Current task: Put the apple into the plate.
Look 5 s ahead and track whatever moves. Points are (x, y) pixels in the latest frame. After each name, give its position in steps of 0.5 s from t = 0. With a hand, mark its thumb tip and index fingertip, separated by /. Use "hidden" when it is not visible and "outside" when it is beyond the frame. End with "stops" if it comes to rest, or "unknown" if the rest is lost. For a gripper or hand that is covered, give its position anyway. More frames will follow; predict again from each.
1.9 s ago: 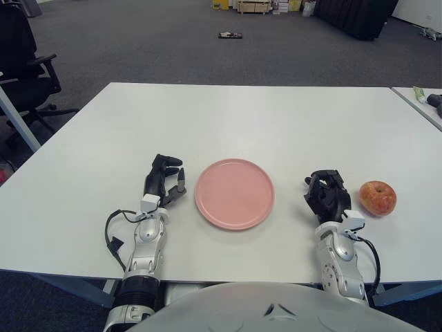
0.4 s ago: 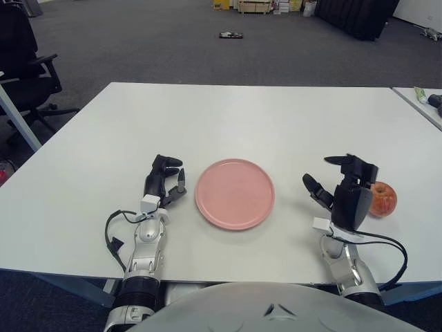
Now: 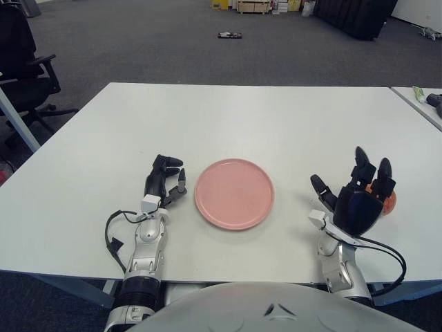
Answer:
red apple: (378, 199) (378, 199) (378, 199) (377, 198) (376, 195) (373, 188) (371, 185) (370, 184) (370, 184) (373, 186) (374, 185)
right robot hand: (313, 176)/(358, 147) (334, 182)/(401, 154) (344, 190)/(417, 169) (344, 186)/(418, 176) (345, 181)/(417, 179) (346, 174)/(413, 175) (347, 171)/(407, 172) (348, 170)/(388, 169) (351, 171)/(380, 168) (359, 173)/(381, 170) (369, 173)/(386, 171)

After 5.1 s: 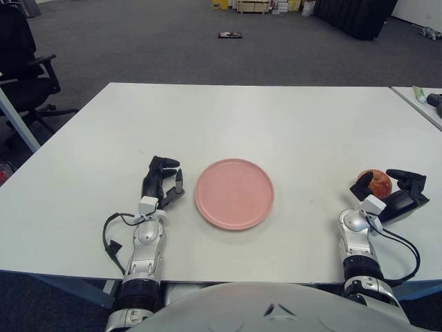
red apple: (374, 185) (374, 185) (374, 185) (374, 185) (374, 185) (374, 185) (374, 185) (375, 183) (378, 173) (377, 166) (375, 164)
right robot hand: (371, 172)/(387, 172) (376, 170)/(392, 169) (367, 165)/(388, 159) (358, 160)/(385, 148) (347, 158)/(384, 138) (334, 172)/(390, 148) (339, 181)/(396, 161) (349, 185)/(403, 172) (356, 176)/(401, 169) (359, 168)/(394, 164) (359, 167)/(391, 163)

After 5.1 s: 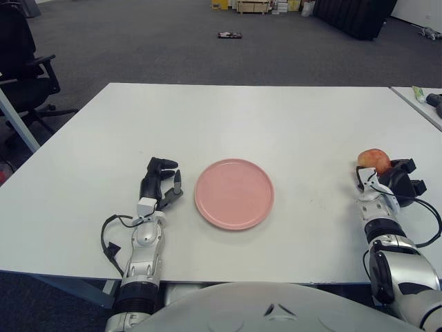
red apple: (374, 163) (371, 163) (372, 162) (373, 162) (371, 161) (361, 160) (342, 154) (313, 152) (284, 150) (259, 152) (249, 168)
right robot hand: (358, 167)/(390, 163) (357, 166)/(388, 162) (359, 166)/(388, 159) (360, 166)/(388, 157) (359, 166)/(386, 156) (350, 166)/(376, 152) (331, 163)/(356, 144) (305, 163)/(324, 140) (279, 163)/(292, 135) (256, 167)/(264, 135) (249, 182)/(250, 151)

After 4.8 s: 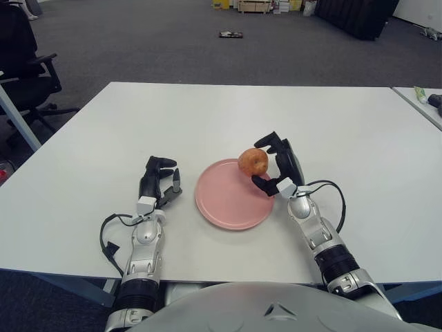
red apple: (253, 163) (243, 176) (240, 176) (239, 176) (241, 172) stops
right robot hand: (253, 177)/(255, 145) (244, 190)/(242, 158) (242, 189)/(238, 158) (240, 190)/(235, 158) (237, 193)/(239, 147) (243, 185)/(255, 134) (276, 164)/(302, 118) (312, 152)/(334, 126) (327, 155)/(335, 150) (303, 167)/(307, 165) (303, 172)/(305, 169)

